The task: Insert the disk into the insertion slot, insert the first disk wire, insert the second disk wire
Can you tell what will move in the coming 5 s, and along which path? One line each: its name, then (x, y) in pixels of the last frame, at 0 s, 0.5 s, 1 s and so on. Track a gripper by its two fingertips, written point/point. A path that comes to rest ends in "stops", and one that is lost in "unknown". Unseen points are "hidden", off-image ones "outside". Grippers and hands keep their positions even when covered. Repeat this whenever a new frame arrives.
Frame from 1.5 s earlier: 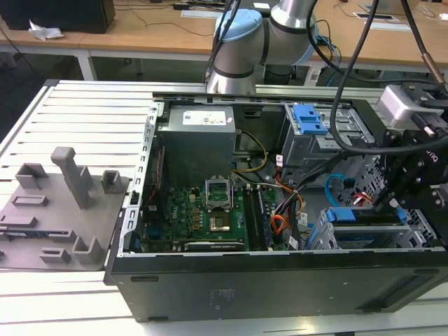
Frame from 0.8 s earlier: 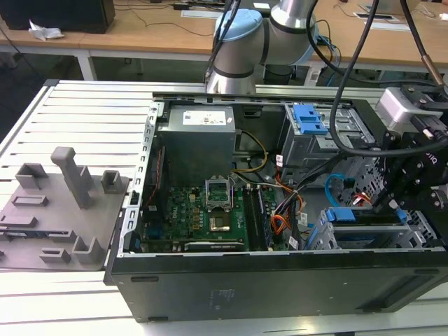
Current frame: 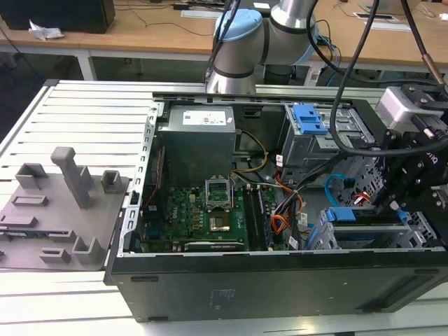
gripper: (382, 199)/(386, 207) (394, 183)/(400, 191) (394, 183)/(400, 191) (396, 185)/(398, 189) (397, 187)/(397, 187) (397, 187)/(397, 187) (391, 187)/(391, 187) (381, 187)/(381, 187) (374, 187)/(374, 188) stops

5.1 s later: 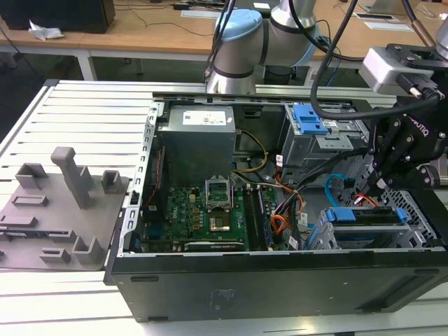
gripper: (372, 187)/(372, 188) (372, 187)/(372, 188) (368, 181)/(376, 195) (373, 179)/(382, 194) (373, 174)/(381, 189) (368, 166)/(377, 180) (368, 165)/(376, 179) (367, 165)/(378, 179) (367, 166)/(378, 179) (359, 167)/(370, 181) (351, 172)/(361, 186)

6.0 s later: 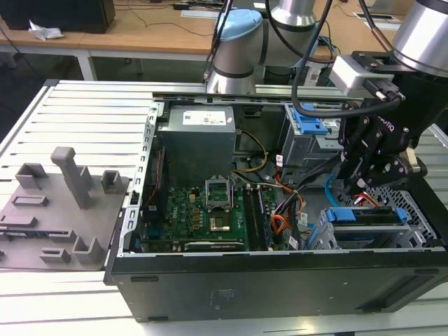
blue SATA cable with black connector: (337, 185) (336, 185) (336, 186) (336, 186) (339, 193) (347, 196) (350, 195) stops
gripper: (345, 175)/(354, 188) (348, 180)/(351, 184) (348, 180)/(350, 183) (349, 181)/(351, 184) (356, 195)/(358, 199) (365, 202)/(368, 206) (371, 203)/(373, 206) (370, 201)/(373, 205) stops

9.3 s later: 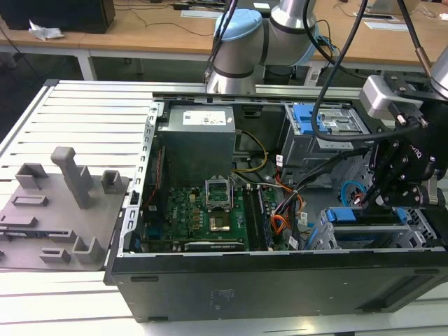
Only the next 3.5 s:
gripper: (371, 200)/(373, 203) (371, 199)/(372, 202) (371, 200)/(372, 203) (370, 201)/(372, 204) (370, 202)/(372, 206) (369, 204)/(371, 208) (368, 203)/(371, 210) (376, 191)/(380, 199)

